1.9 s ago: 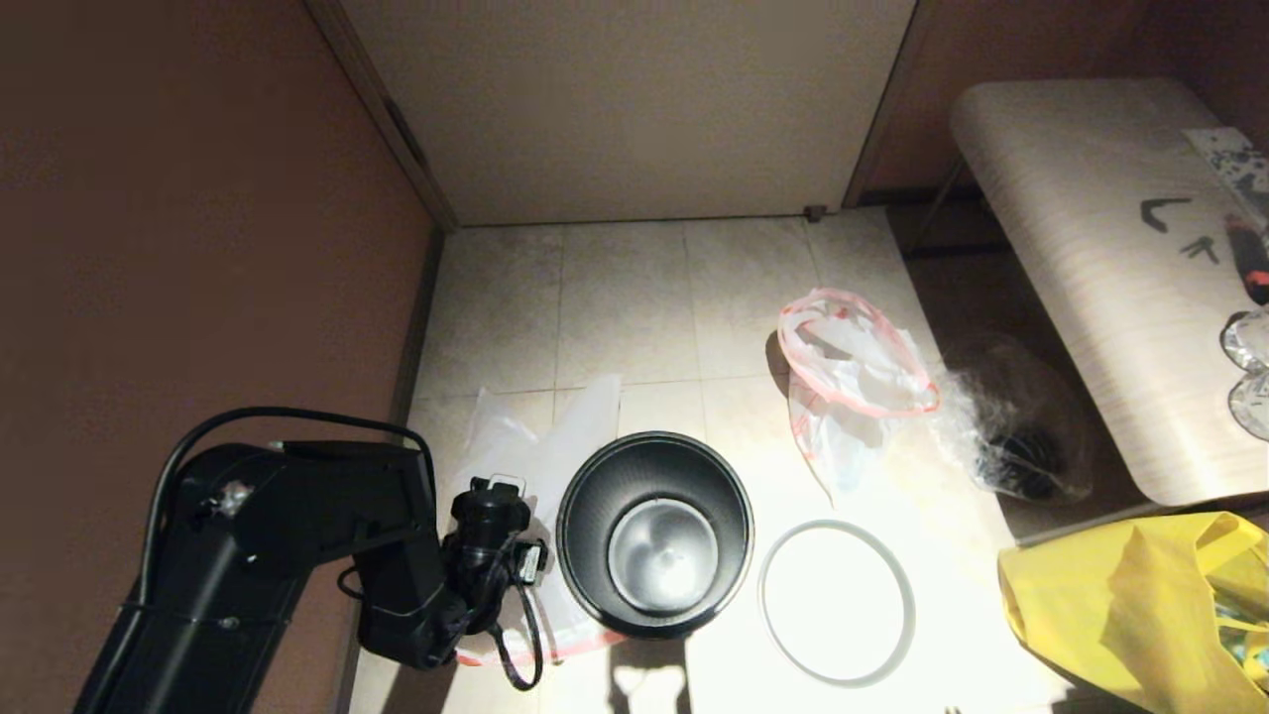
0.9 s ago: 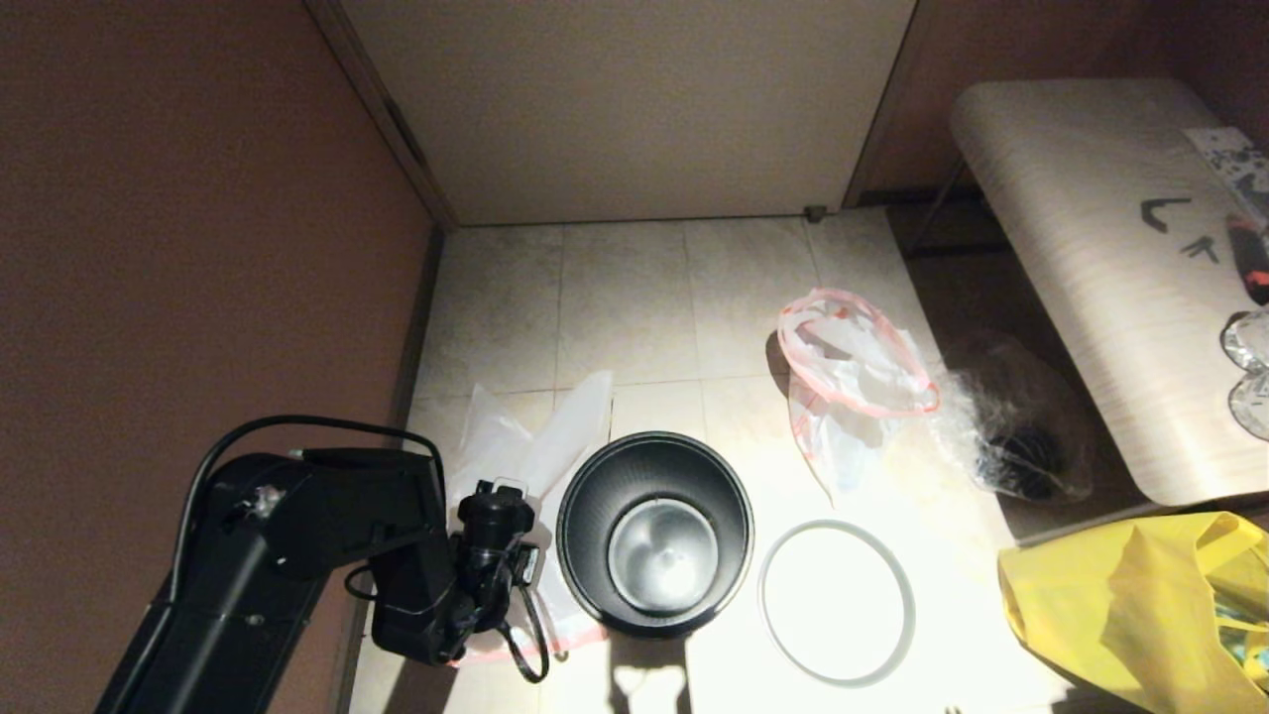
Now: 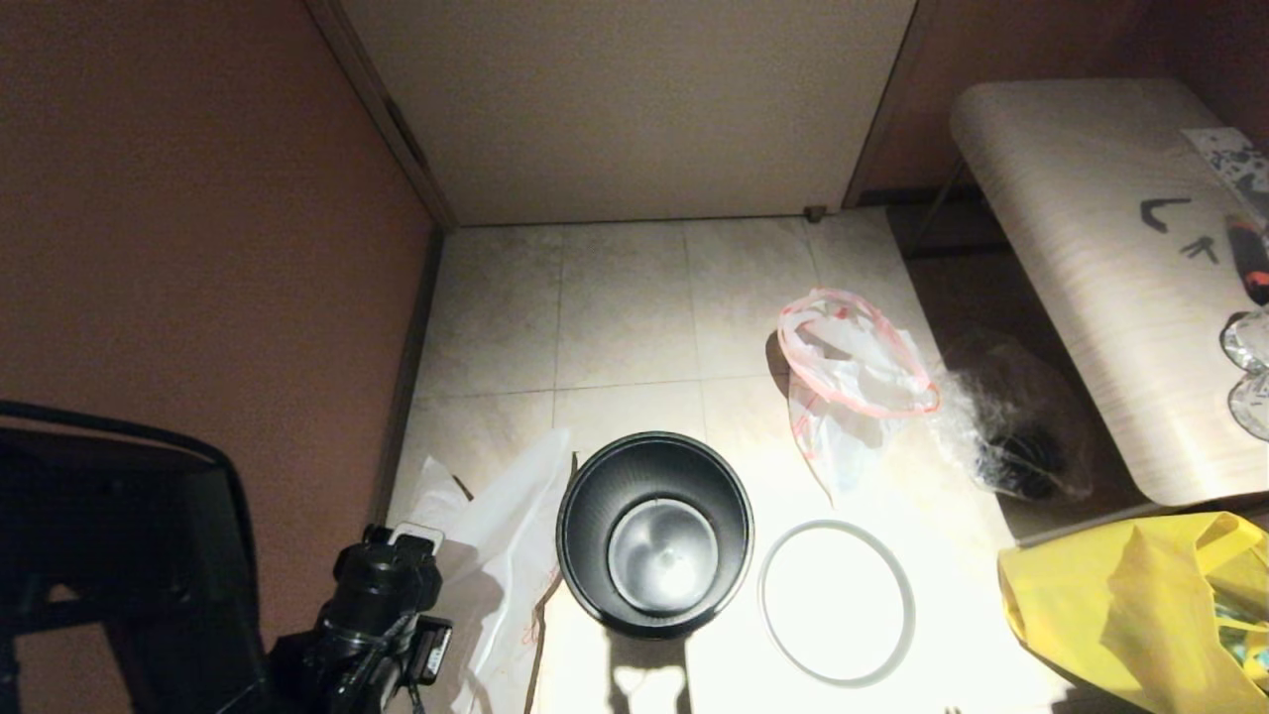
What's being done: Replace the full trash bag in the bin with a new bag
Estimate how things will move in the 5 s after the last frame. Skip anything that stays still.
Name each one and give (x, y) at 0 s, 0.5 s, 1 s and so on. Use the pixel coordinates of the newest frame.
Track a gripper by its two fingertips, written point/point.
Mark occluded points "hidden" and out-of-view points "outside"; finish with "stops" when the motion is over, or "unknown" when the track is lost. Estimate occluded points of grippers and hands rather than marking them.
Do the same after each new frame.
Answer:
white trash bag with red print: (472, 591) (457, 580) (448, 549) (516, 551) (567, 581) (596, 584) (621, 587) (622, 590) (609, 593) (597, 595) (590, 595)
robot's left gripper: (400, 613)/(401, 614) (360, 618)/(362, 618) (342, 544)/(344, 545) (358, 671)/(360, 672) (405, 693)/(407, 695) (466, 691)/(469, 693) (504, 655)/(506, 656) (522, 646)/(524, 647) (530, 607)/(532, 607) (544, 608)/(546, 608) (574, 583)/(576, 583)
robot's right gripper: outside outside outside outside outside outside (1112, 423)/(1114, 422) (795, 431)/(797, 431) (703, 509)/(704, 508) (657, 546)/(658, 545) (659, 546)/(660, 546)

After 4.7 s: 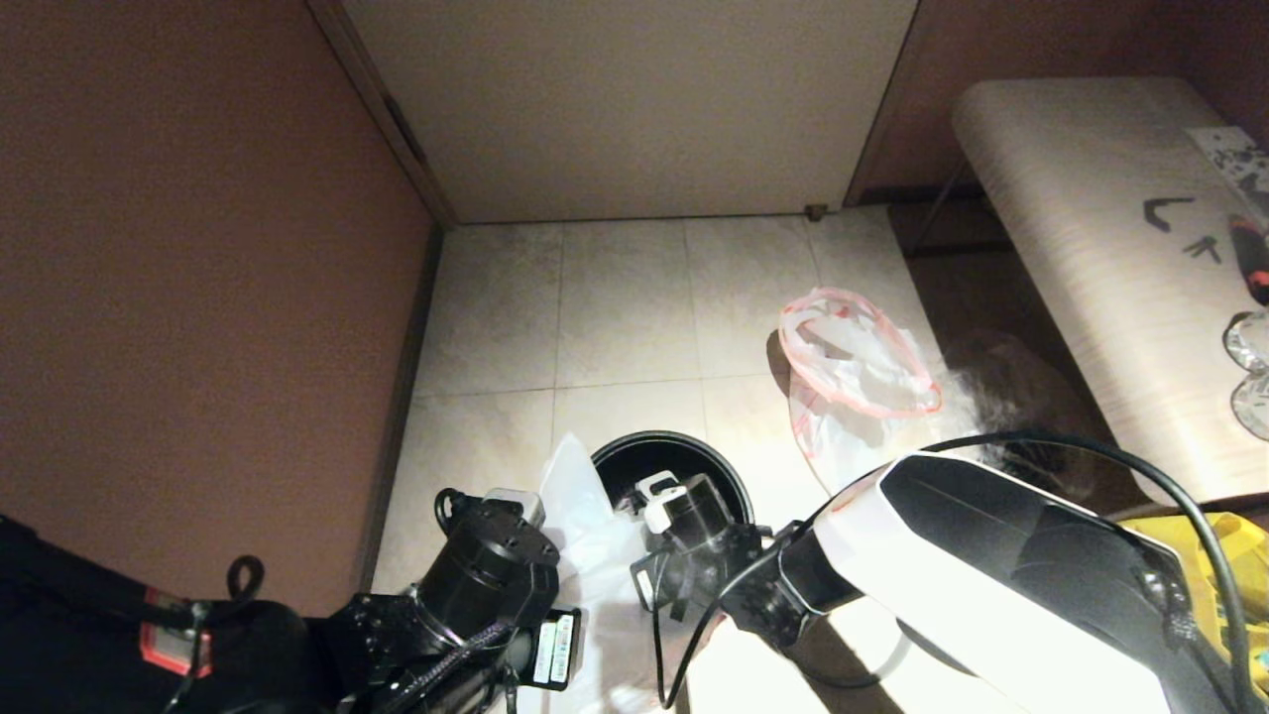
white trash bag with red print: (593, 595) (590, 596) (601, 605) (598, 592) (595, 579) (595, 573) stops
robot's left gripper: (547, 605)/(549, 605) (578, 590)/(580, 590) (628, 543)/(629, 543) (683, 467)/(685, 468) (672, 465)/(711, 471) (643, 436)/(719, 443) (549, 480)/(646, 477) (493, 545)/(587, 533) (484, 526)/(561, 507) (504, 520)/(574, 505) (511, 509)/(574, 492)
robot's right gripper: (654, 553)/(655, 553) (665, 538)/(667, 537) (767, 501)/(769, 500) (833, 442)/(835, 442) (851, 433)/(852, 433) (863, 437)/(865, 437) (863, 448)/(864, 448) (863, 460)/(865, 460) (858, 464)/(860, 464) stops

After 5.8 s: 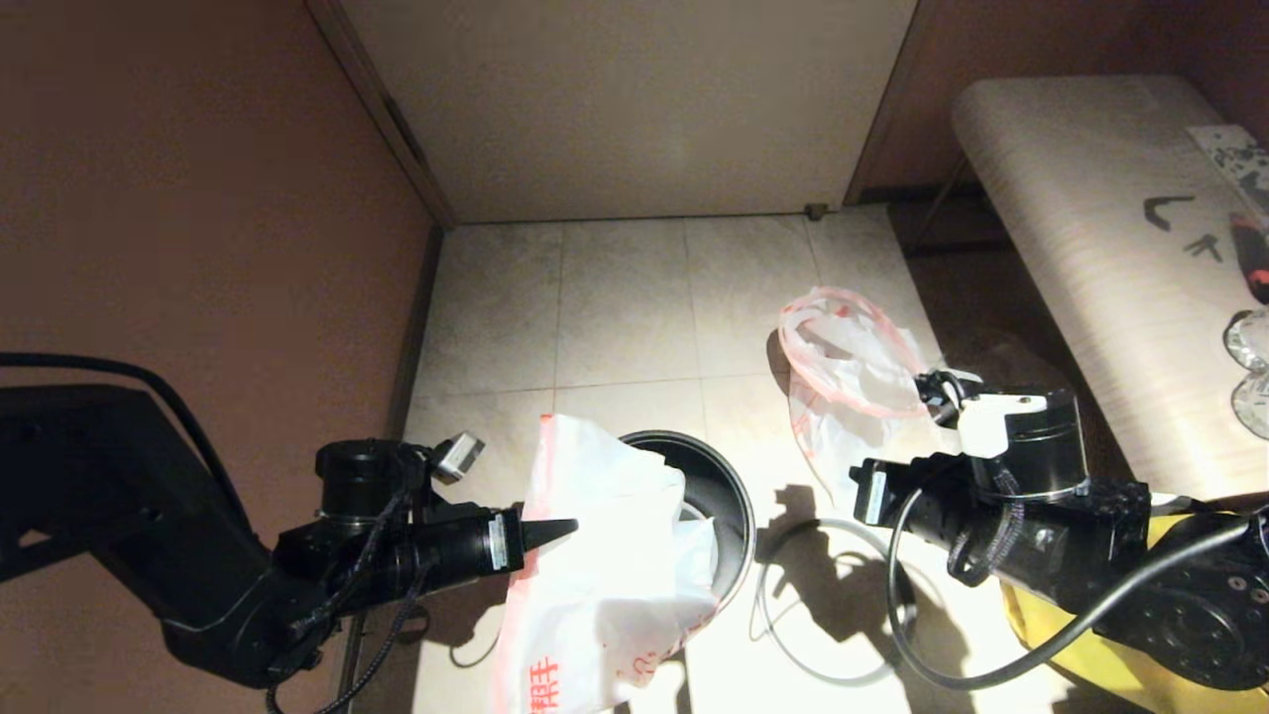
white trash bag with red print: (597, 567) (597, 564) (601, 569) (646, 546) (664, 536) (659, 555) (647, 552) (634, 550) stops
robot's left gripper: (554, 529)/(573, 526) (595, 509)/(596, 509) (707, 442)/(708, 442) (800, 432)/(801, 432) (833, 426)/(835, 426) (789, 438)/(839, 433) (705, 448)/(792, 439) (639, 447)/(732, 425) (592, 422)/(664, 395) (547, 398)/(549, 397) (529, 478)/(530, 477)
robot's right gripper: (857, 468)/(858, 468) (854, 467)/(856, 468) (846, 446)/(848, 447) (848, 408)/(849, 409) (882, 397)/(883, 398) (894, 395)/(895, 396) (882, 414)/(884, 415) (859, 421)/(861, 421) (837, 430)/(839, 430) (774, 412)/(777, 411) (687, 412)/(750, 388)

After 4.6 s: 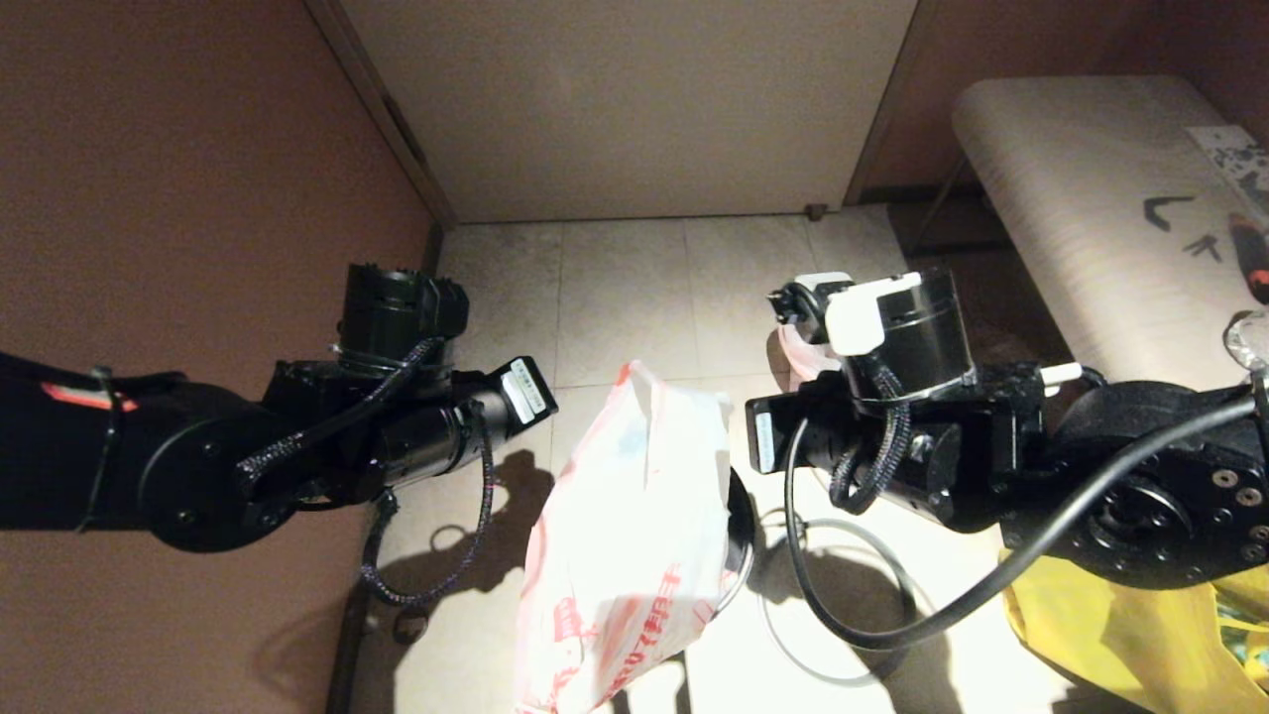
white trash bag with red print: (627, 547) (627, 547) (631, 547) (641, 535) (658, 522) (662, 520) (659, 520) (660, 517) (664, 511) (672, 503) (674, 501)
robot's left gripper: (539, 404)/(541, 403) (527, 482)/(528, 481) (518, 492)/(519, 491) (520, 492)/(521, 491) (524, 494)/(525, 493) (525, 511)/(527, 511) (506, 595)/(508, 595) (510, 598)/(559, 574) (523, 604)/(600, 565) (577, 602)/(614, 586) (605, 503)/(607, 502)
robot's right gripper: (759, 403)/(773, 401) (671, 415)/(740, 384) (615, 453)/(699, 399) (666, 479)/(747, 419) (759, 480)/(845, 420) (783, 489)/(839, 462) (795, 475)/(797, 474) (798, 472)/(800, 472) (790, 467)/(792, 466) (784, 453)/(785, 453) (740, 388)/(742, 388)

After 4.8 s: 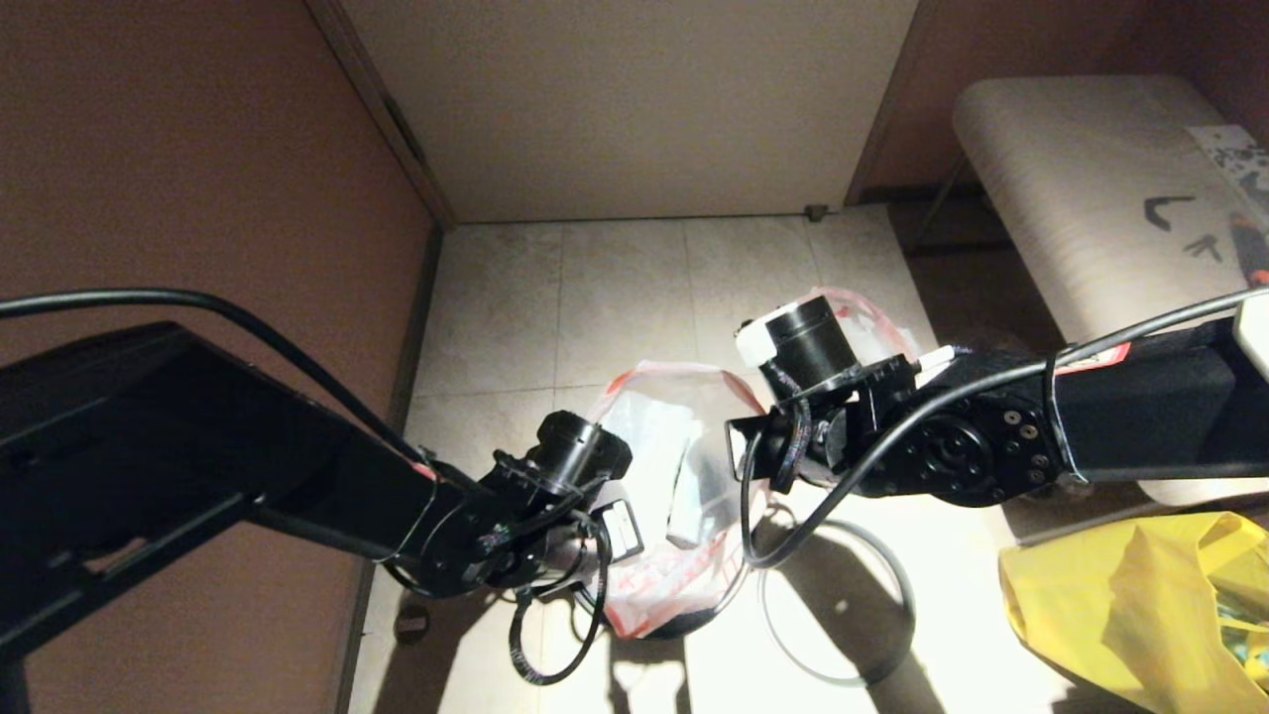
white trash bag with red print: (676, 498) (670, 507) (660, 524) (640, 538) (608, 516) (599, 505) (607, 519) stops
black round trash bin: (654, 535) (654, 535) (653, 534) (643, 527) (622, 512) (613, 501) (616, 498) (611, 491) stops
robot's left gripper: (609, 547)/(611, 547) (584, 497)/(585, 497) (563, 584)/(565, 584) (555, 609)/(556, 609) (538, 562)/(540, 562) (511, 544)/(513, 544) (506, 556)/(508, 555) (522, 581)/(523, 581) (512, 555)/(514, 555) (463, 584)/(512, 574) (445, 594)/(523, 576)
robot's right gripper: (760, 432)/(762, 432) (734, 404)/(736, 404) (768, 518)/(770, 518) (764, 553)/(765, 553) (712, 519)/(714, 519) (697, 510)/(698, 509) (724, 543)/(725, 542) (709, 538)/(711, 537) (700, 513)/(701, 513) stops

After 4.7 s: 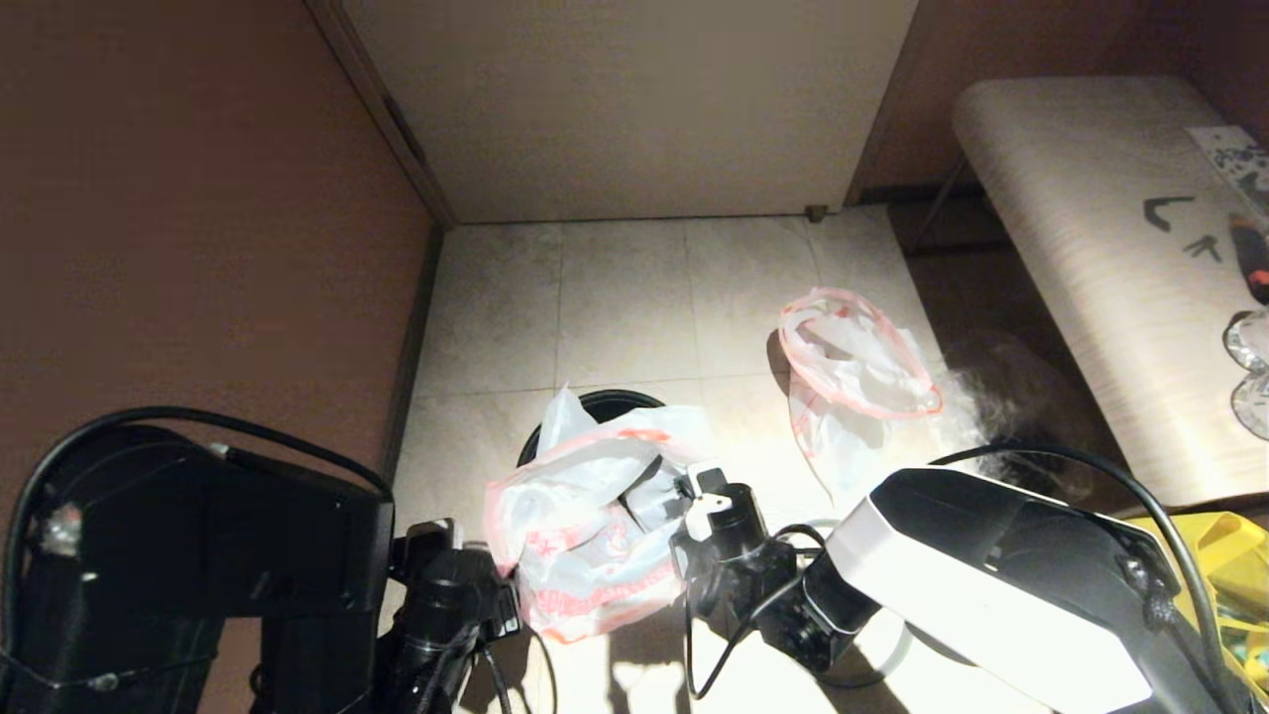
white trash bag with red print: (595, 518) (602, 516) (610, 515) (614, 512) (611, 508) (612, 504) (599, 484) stops
black round trash bin: (609, 488) (610, 489) (612, 489) (613, 490) (613, 490) (626, 493) (611, 473) (598, 458) stops
robot's left gripper: (445, 594)/(511, 578) (457, 588)/(539, 570) (503, 553)/(583, 534) (515, 552)/(590, 530) (532, 540)/(568, 528) (538, 522)/(546, 519) (515, 494)/(523, 490) stops
robot's right gripper: (700, 515)/(702, 514) (702, 515)/(703, 515) (703, 522)/(705, 522) (703, 522)/(705, 521) (703, 519)/(705, 519) (717, 537)/(718, 537) (690, 503)/(691, 502) (674, 501)/(676, 500) (669, 518)/(706, 501) (663, 516)/(727, 491) (662, 498)/(678, 492)

